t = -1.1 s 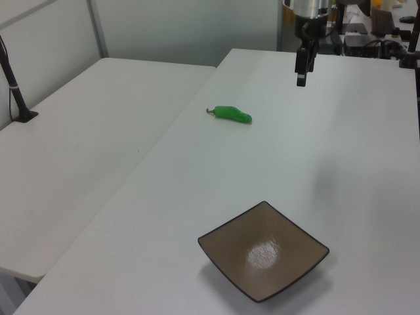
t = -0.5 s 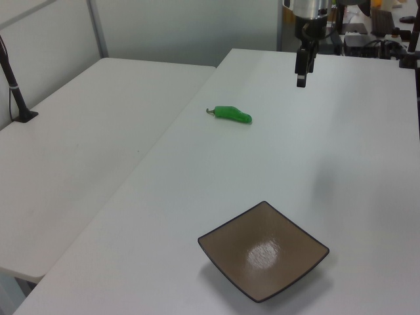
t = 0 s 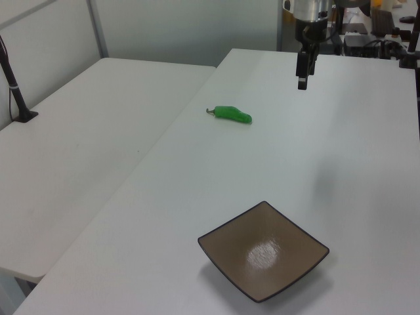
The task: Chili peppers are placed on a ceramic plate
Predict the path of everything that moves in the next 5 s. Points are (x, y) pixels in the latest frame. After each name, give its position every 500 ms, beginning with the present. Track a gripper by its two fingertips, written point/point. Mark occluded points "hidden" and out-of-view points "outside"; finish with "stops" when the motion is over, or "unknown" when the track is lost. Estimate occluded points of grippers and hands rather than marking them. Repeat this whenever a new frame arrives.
green chili pepper: (232, 114) (232, 114) (232, 114) (232, 114) (232, 114) (232, 114) (231, 115) (230, 115) (231, 110) (242, 100) (246, 107)
gripper: (310, 76)/(303, 90) (310, 76)/(303, 90) (297, 70)/(289, 83) (276, 71)/(266, 83) (260, 82)/(248, 94) (247, 88)/(233, 97) (237, 104)/(221, 112) (230, 113)/(220, 117) (230, 108)/(223, 111) (240, 101)/(233, 105) (242, 109)/(235, 113)

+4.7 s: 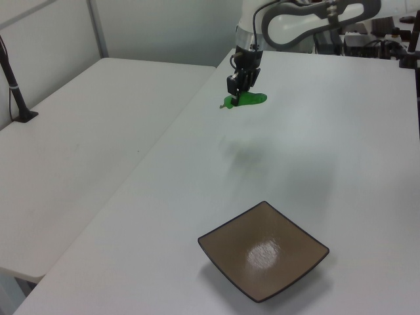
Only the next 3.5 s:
green chili pepper: (244, 99) (248, 114) (254, 136) (262, 169) (269, 219) (273, 256) (272, 259) (272, 259)
gripper: (242, 102)/(235, 105) (242, 116)/(235, 120) (248, 141)/(241, 145) (253, 169)/(247, 175) (261, 207)/(256, 215) (263, 193)/(251, 211) (288, 158)/(287, 181) (312, 100)/(313, 120)

